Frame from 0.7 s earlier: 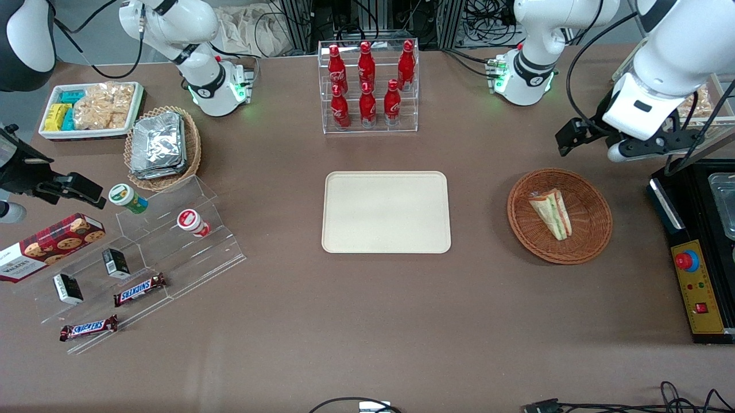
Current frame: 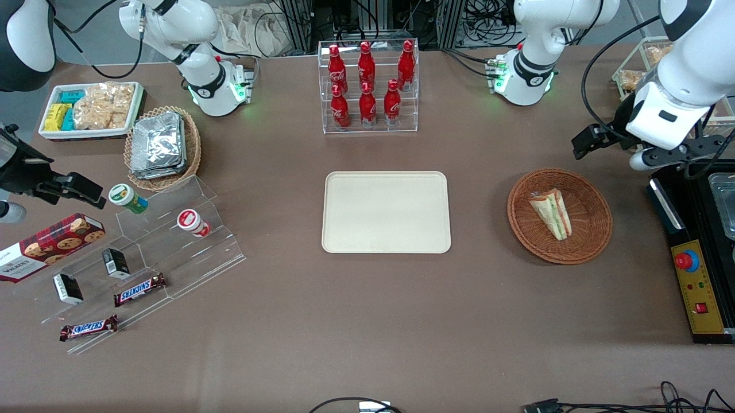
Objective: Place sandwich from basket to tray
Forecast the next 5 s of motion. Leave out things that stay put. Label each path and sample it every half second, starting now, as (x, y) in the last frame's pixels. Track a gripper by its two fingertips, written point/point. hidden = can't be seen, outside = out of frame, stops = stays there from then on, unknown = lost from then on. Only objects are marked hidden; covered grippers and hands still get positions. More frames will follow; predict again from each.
wrapped triangular sandwich: (552, 213) (552, 213) (552, 213) (552, 213) (554, 212) (569, 199) (583, 186) (571, 176) (506, 169) (441, 162) (438, 186)
gripper: (577, 155)/(620, 146) (570, 184)/(606, 173) (555, 211)/(584, 198) (541, 218)/(567, 205) (539, 216)/(562, 205) (544, 213)/(553, 209) (557, 198)/(563, 196) (606, 158)/(614, 155) (557, 150)/(565, 149) (431, 137)/(438, 136) (429, 169)/(436, 168)

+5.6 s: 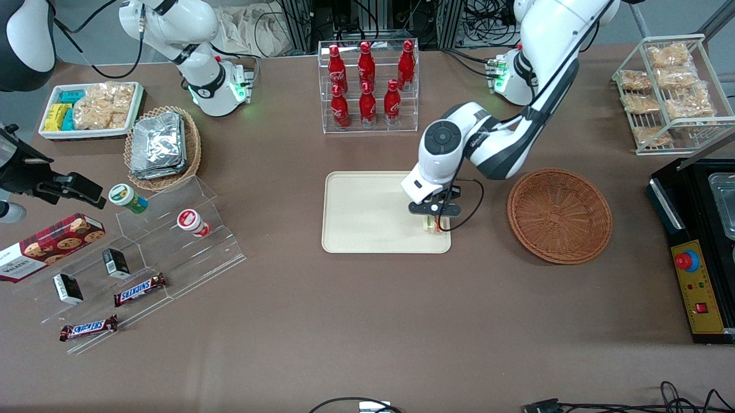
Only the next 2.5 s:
gripper: (431, 201)/(436, 202) (428, 205)/(433, 206) (423, 206)/(438, 206) (418, 206)/(448, 205) (435, 181)/(474, 178) (515, 172)/(558, 162)

